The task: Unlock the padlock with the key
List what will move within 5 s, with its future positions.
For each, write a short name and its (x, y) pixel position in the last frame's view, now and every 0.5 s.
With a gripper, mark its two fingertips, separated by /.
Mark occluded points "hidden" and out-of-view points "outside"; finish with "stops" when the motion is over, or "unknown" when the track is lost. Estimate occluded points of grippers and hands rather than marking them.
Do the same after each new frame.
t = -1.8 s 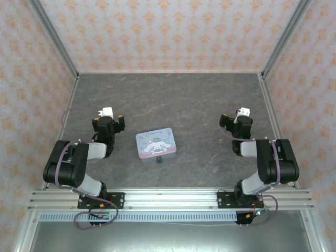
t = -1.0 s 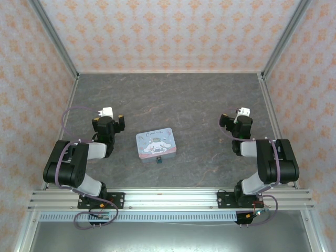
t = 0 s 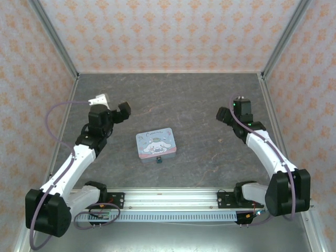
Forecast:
small metal key: (220, 141) (220, 141) (220, 141) hidden hidden (195, 111) (191, 103) (186, 100) (181, 103) stops
robot's left gripper: (107, 109)/(125, 104) (124, 118)/(140, 113) (125, 118)/(141, 113) (125, 118)/(142, 113) (128, 117)/(143, 111) (150, 111)/(158, 100) (166, 98)/(178, 107) (175, 101)/(184, 116) (179, 104)/(184, 112) (179, 104)/(182, 108) (180, 106)/(180, 106)
robot's right gripper: (223, 112)/(237, 118) (219, 137)/(227, 140) (218, 139)/(223, 141) (219, 138)/(219, 138) (216, 127)/(216, 127) (200, 113)/(200, 113) (194, 97)/(194, 97) (187, 102)/(187, 102) (183, 103)/(183, 103) stops

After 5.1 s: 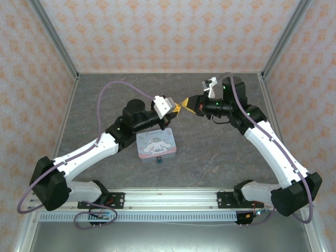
small metal key: (181, 106) (175, 118) hidden hidden hidden hidden hidden hidden hidden (188, 115) (182, 121)
robot's left gripper: (179, 107)/(180, 107) (173, 118)/(173, 118) (168, 129)/(168, 129) (168, 130)/(168, 130) (167, 131)/(167, 131) (167, 131)/(167, 131) (167, 131)/(167, 131) (166, 125)/(167, 134) (129, 115)/(148, 126) (125, 142)/(138, 131) (139, 143)/(150, 131)
robot's right gripper: (183, 104)/(184, 105) (194, 116)/(201, 110) (185, 133)/(187, 122) (179, 136)/(179, 128) (175, 134)/(175, 128) (172, 132)/(172, 126) (172, 131)/(172, 129) (175, 129)/(175, 129) (190, 121)/(190, 121) (193, 115)/(193, 115) (192, 116)/(192, 116)

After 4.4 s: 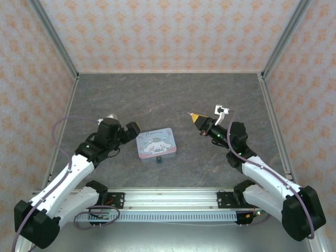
blue and pink cartoon tin box: (156, 144) (159, 145) (162, 146) (164, 146) (163, 145) (162, 144) (162, 144) (162, 142) (163, 139) (167, 131) (169, 127)
small metal key: (190, 113) (184, 120) (178, 127) (173, 132) (169, 125) (168, 118) (179, 117) (187, 117) (191, 119) (191, 123) (182, 123)
robot's left gripper: (120, 136)/(136, 127) (137, 143)/(148, 131) (146, 142)/(157, 129) (144, 142)/(156, 130) (144, 144)/(156, 132) (142, 136)/(154, 125) (138, 131)/(154, 126) (161, 151)/(177, 154) (153, 157)/(171, 157) (160, 146)/(177, 144) (156, 139)/(173, 140)
robot's right gripper: (194, 115)/(194, 115) (192, 116)/(192, 116) (182, 125)/(182, 125) (176, 134)/(176, 134) (171, 128)/(171, 128) (170, 119)/(170, 119) (180, 117)/(180, 117) (196, 116)/(196, 116) (198, 119)/(198, 119) (195, 125)/(195, 125) (189, 123)/(189, 123)

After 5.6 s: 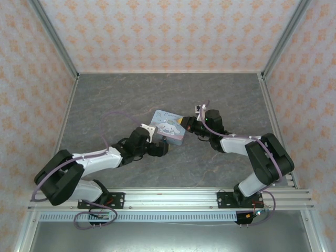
blue and pink cartoon tin box: (169, 127) (169, 127) (169, 126) (170, 126) (170, 126) (170, 125) (170, 124) (171, 123) (171, 122) stops
small metal key: (175, 121) (176, 122) (176, 123) (176, 123) (177, 123) (181, 124) (184, 131) (182, 137) (179, 137) (178, 135) (177, 134)
robot's left gripper: (152, 142)/(167, 145) (159, 142)/(171, 145) (161, 140)/(170, 143) (164, 139)/(171, 142) (165, 139)/(169, 141) (167, 139)/(170, 139) (170, 137)/(173, 136) (171, 136)/(174, 135) (173, 134)/(175, 132) stops
robot's right gripper: (179, 121)/(179, 121) (180, 124)/(180, 124) (180, 124)/(180, 124) (181, 124)/(181, 124) (181, 124)/(181, 124) (186, 121)/(186, 121) (187, 134)/(187, 134) (185, 139)/(185, 139) (183, 138)/(183, 138) (182, 136)/(182, 136) (181, 135)/(181, 135)

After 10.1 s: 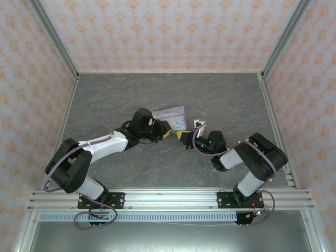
robot's left gripper: (170, 131)/(172, 129) (170, 131)/(172, 129) (170, 132)/(172, 130) (169, 132)/(171, 129) (170, 133)/(172, 131) (170, 134)/(172, 132) (170, 134)/(172, 132) (170, 134)/(172, 132) (168, 137)/(172, 133) (162, 141)/(167, 133) (166, 135)/(168, 129)

